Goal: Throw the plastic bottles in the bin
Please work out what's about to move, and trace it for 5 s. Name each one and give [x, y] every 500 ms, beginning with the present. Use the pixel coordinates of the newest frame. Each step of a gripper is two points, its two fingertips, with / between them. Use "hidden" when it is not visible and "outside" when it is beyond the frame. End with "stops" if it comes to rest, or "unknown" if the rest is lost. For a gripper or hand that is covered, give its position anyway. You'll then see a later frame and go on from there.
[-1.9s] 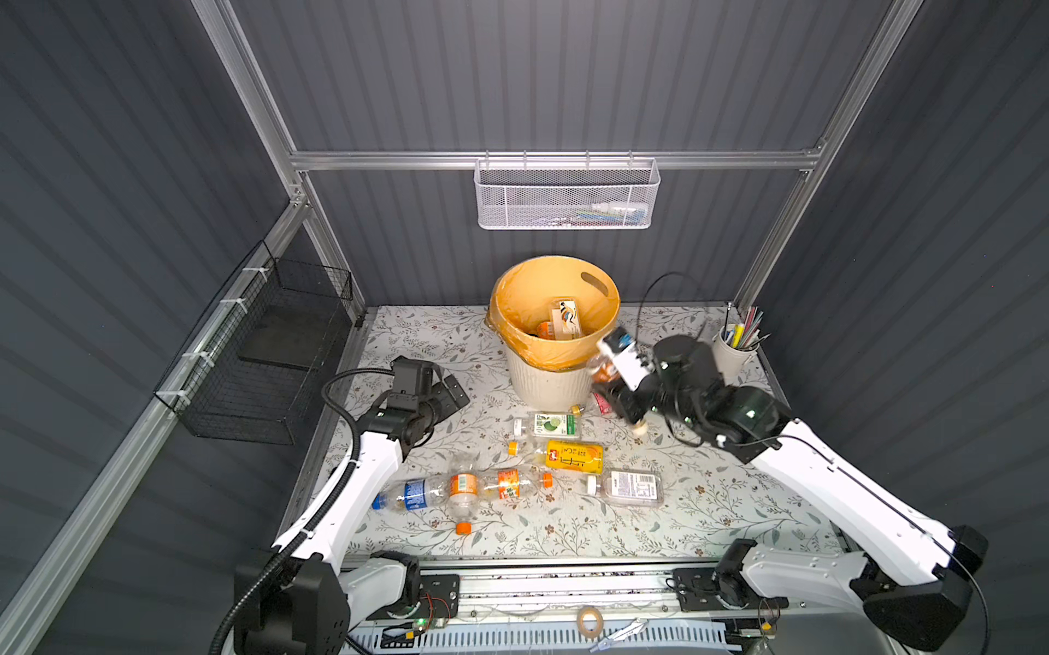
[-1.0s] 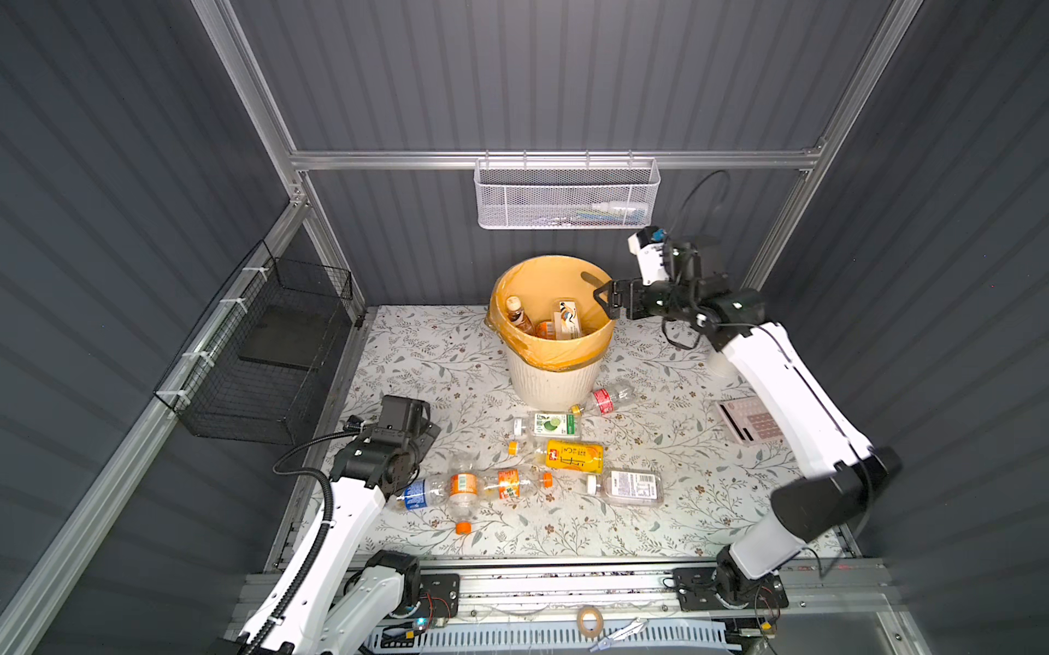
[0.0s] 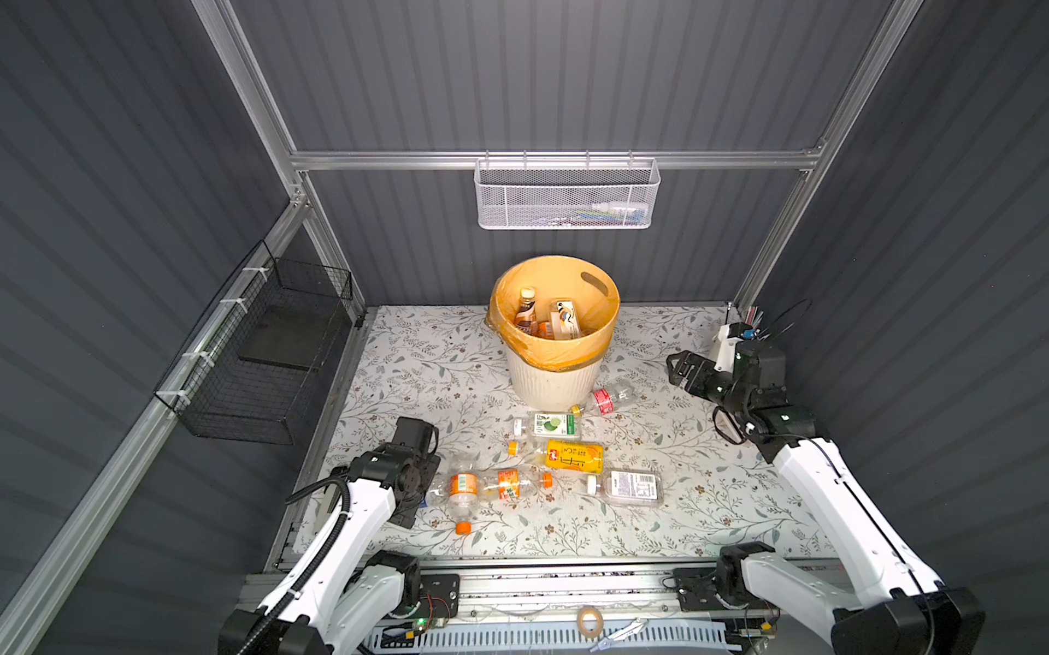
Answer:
blue-label water bottle: [413, 493] hidden hidden [464, 270] hidden hidden hidden hidden hidden hidden hidden
red-label bottle with yellow cap: [605, 400] [605, 400] [605, 400] [605, 400] [605, 400] [605, 400] [605, 400] [605, 402] [611, 406] [645, 366] [638, 323]
left gripper: [436, 463]/[406, 526] [442, 465]/[419, 512] [443, 442]/[423, 484] [460, 320]/[470, 351] [485, 291]/[500, 318] [493, 317]/[503, 348] [485, 346]/[495, 380] [468, 367]/[479, 398] [465, 374]/[475, 405] [464, 382]/[475, 413] [466, 396]/[477, 424]
right gripper: [667, 357]/[674, 383] [669, 363]/[675, 386] [669, 378]/[677, 400] [673, 384]/[682, 406] [665, 388]/[680, 414] [653, 395]/[676, 427] [628, 398]/[654, 434] [612, 387]/[633, 421] [613, 388]/[632, 417] [651, 346]/[667, 377] [668, 296]/[686, 328]

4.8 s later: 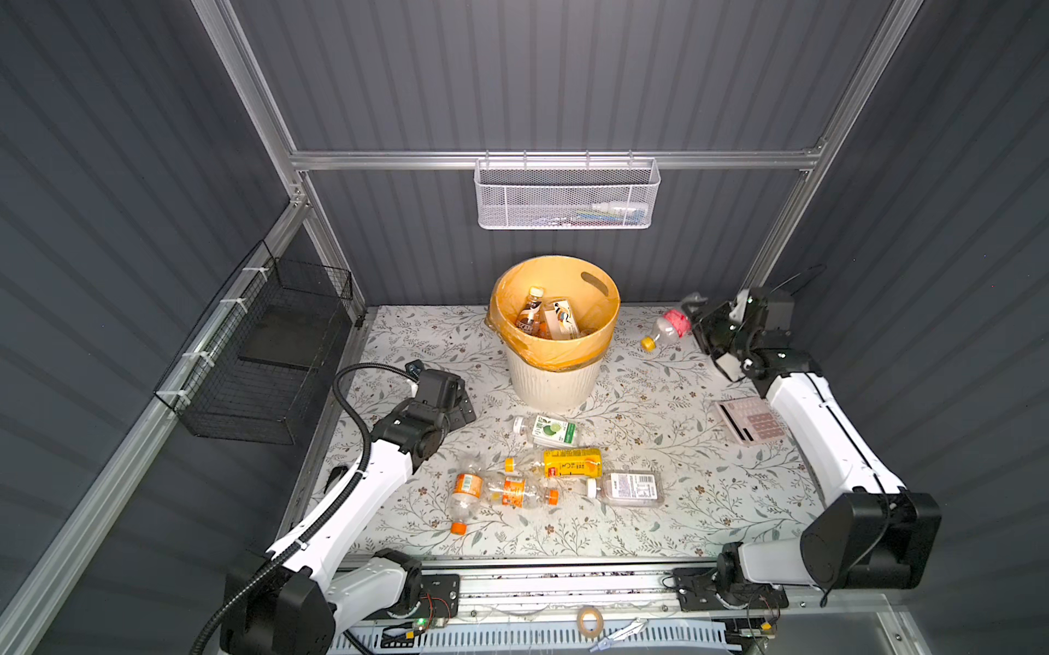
red-label bottle with yellow cap: [672, 326] [570, 318] [529, 312] stops
orange-and-white-label bottle: [467, 493] [467, 493] [467, 493] [467, 493] [464, 493] [462, 491] [467, 443] [490, 293] [528, 305] [546, 311] [546, 311]
left gripper: [464, 390]/[475, 419] [471, 408]/[481, 434] [475, 432]/[483, 456] [477, 449]/[483, 475] [481, 468]/[461, 491] [482, 477]/[447, 495] [479, 431]/[457, 449] [484, 275]/[499, 305] [512, 276]/[518, 312] [513, 307]/[517, 342] [500, 341]/[506, 375]
right gripper: [684, 305]/[698, 337] [638, 279]/[663, 309] [642, 310]/[671, 341] [659, 339]/[685, 373] [661, 348]/[684, 383] [666, 356]/[687, 391] [673, 361]/[694, 397] [682, 378]/[700, 414] [681, 386]/[698, 424] [670, 414]/[687, 458] [651, 446]/[670, 499]

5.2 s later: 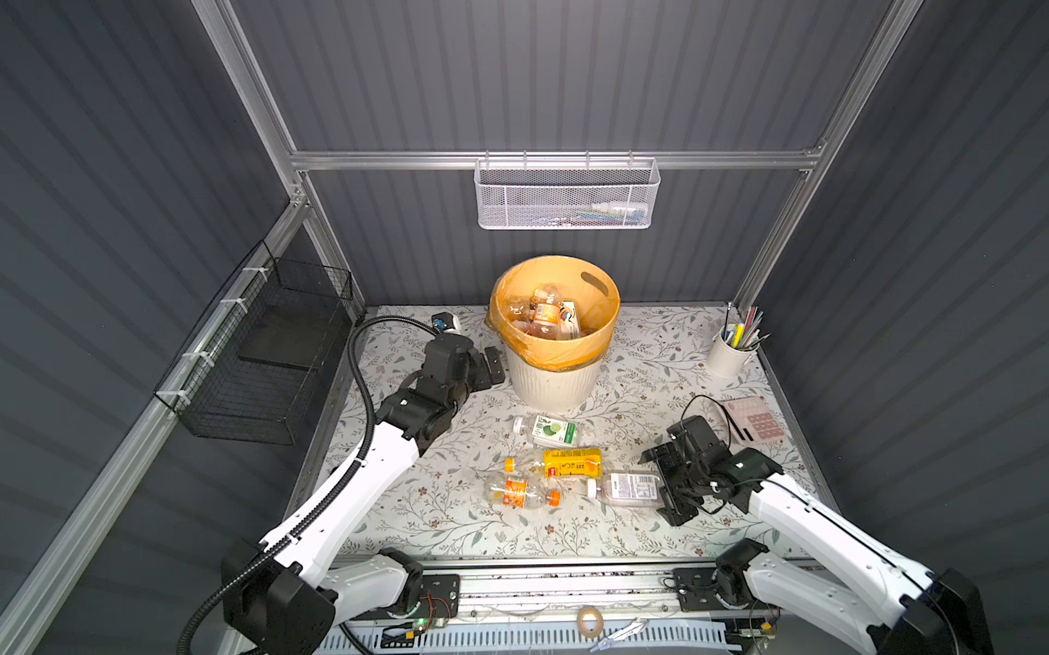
white-label square bottle: [626, 488] [624, 487] [643, 431] [675, 339] [595, 308] [554, 324] stops
left gripper: [497, 347]/[503, 382] [486, 349]/[494, 384] [478, 361]/[488, 394] [472, 380]/[483, 409] [471, 385]/[483, 415] [484, 394]/[493, 426] [507, 407]/[511, 441] [500, 407]/[506, 440] [486, 405]/[495, 435] [475, 404]/[486, 432] [475, 408]/[485, 436]
right gripper: [643, 455]/[662, 513] [633, 459]/[650, 504] [652, 407]/[668, 446] [688, 318]/[705, 355] [635, 259]/[657, 291] [629, 288]/[655, 319] [657, 343]/[682, 375] [633, 383]/[647, 413] [596, 421]/[597, 445] [568, 452]/[557, 473] [570, 456]/[558, 478]

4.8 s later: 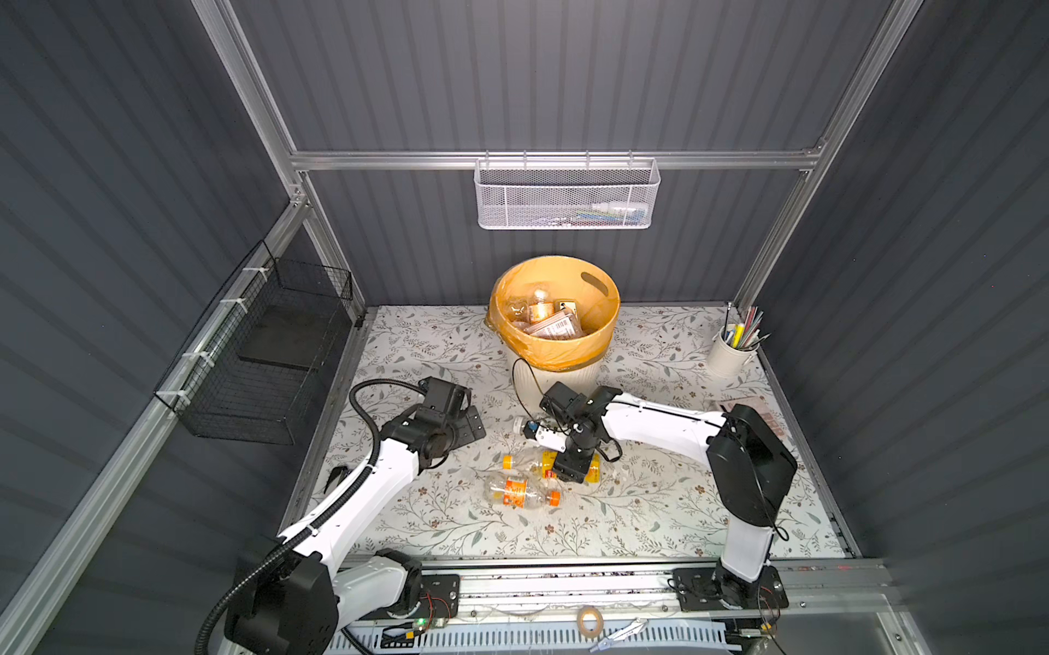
orange-label clear bottle: [520, 493] [520, 493] [520, 493] [520, 493] [520, 493] [520, 493] [520, 493] [520, 493] [517, 490] [504, 473] [509, 425]
yellow-label large bottle: [557, 467] [557, 463] [554, 426] [637, 291] [594, 294] [581, 303] stops
left gripper: [475, 408]/[485, 436] [475, 409]/[485, 436] [474, 406]/[483, 434] [472, 405]/[483, 434] [471, 406]/[482, 434] [469, 409]/[482, 437] [489, 429]/[487, 462] [515, 454]/[493, 493] [533, 471]/[497, 513] [518, 460]/[490, 493] [516, 408]/[501, 439]
right gripper: [569, 455]/[557, 478] [572, 457]/[559, 478] [580, 426]/[566, 450] [623, 318]/[638, 353] [584, 289]/[596, 317] [630, 301]/[637, 330] [657, 329]/[661, 356] [673, 359]/[673, 383] [685, 384]/[684, 405] stops

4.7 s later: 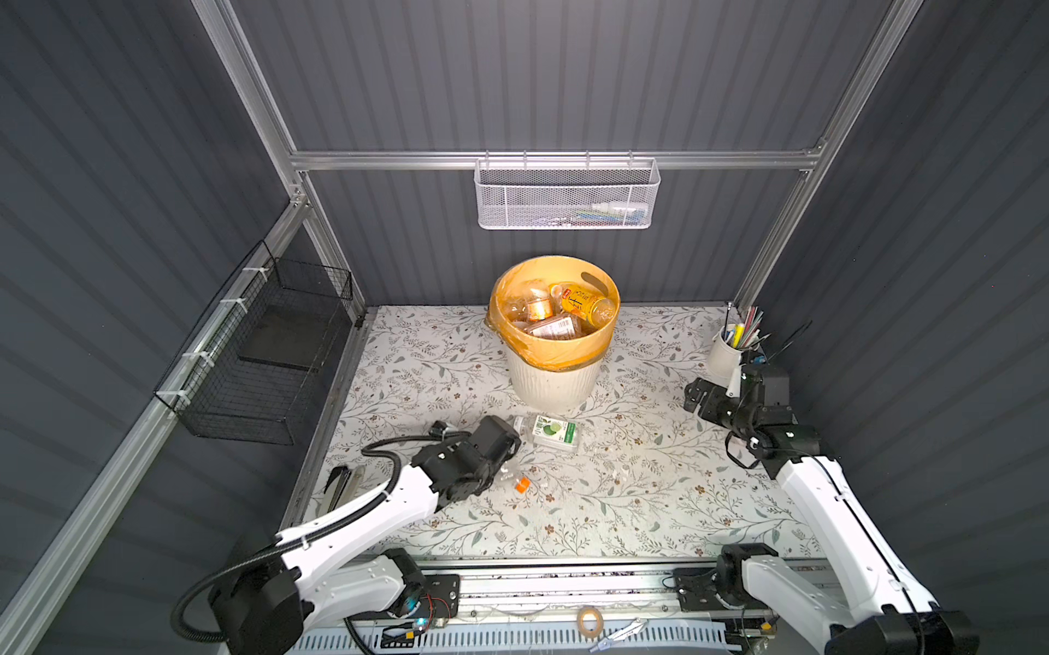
orange-label clear bottle: [498, 467] [516, 397] [534, 327] [535, 315] [531, 317] stops
green-label small bottle: [547, 431] [547, 431] [547, 431] [547, 430] [546, 430] [546, 429] [535, 430] [541, 438] [562, 456] stops
left gripper: [511, 455]/[487, 485] [520, 376]/[510, 409] [528, 297]/[533, 333] [509, 316]/[518, 348] [483, 358]/[494, 386] [457, 401]/[470, 424] stops
right gripper: [687, 386]/[685, 408] [685, 387]/[684, 408] [684, 388]/[684, 409] [650, 397]/[649, 420] [609, 408]/[606, 433] [567, 419]/[562, 445] [549, 421]/[547, 449] [555, 429]/[552, 460] [576, 449]/[568, 478] [571, 450]/[553, 465] [579, 449]/[568, 466]

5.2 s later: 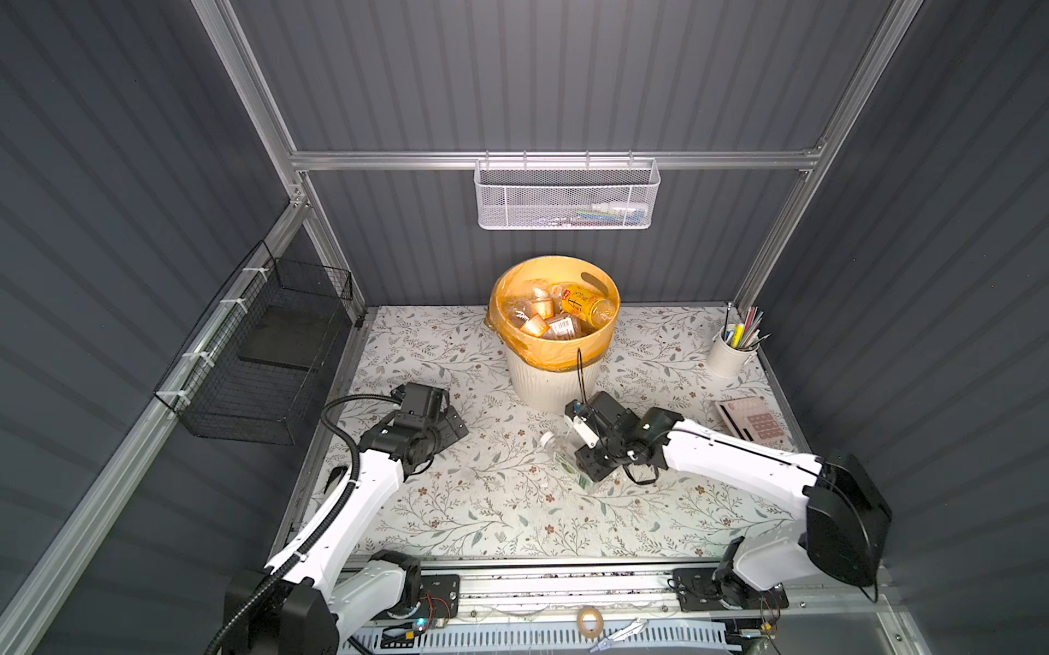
green-label small bottle: [567, 454] [591, 426] [615, 398] [639, 370] [600, 344] [561, 318] stops
left gripper: [454, 406]/[469, 432] [455, 407]/[470, 433] [456, 408]/[471, 433] [457, 409]/[472, 434] [458, 409]/[473, 434] [459, 408]/[474, 434] [458, 402]/[471, 426] [456, 396]/[467, 419] [452, 395]/[462, 416] [452, 403]/[464, 418] [439, 401]/[451, 404]
right gripper: [582, 445]/[577, 465] [598, 424]/[602, 445] [614, 403]/[626, 425] [629, 382]/[651, 404] [614, 329]/[632, 355] [598, 277]/[613, 306] [629, 322]/[636, 349] [660, 367]/[658, 392] [690, 386]/[682, 409] stops

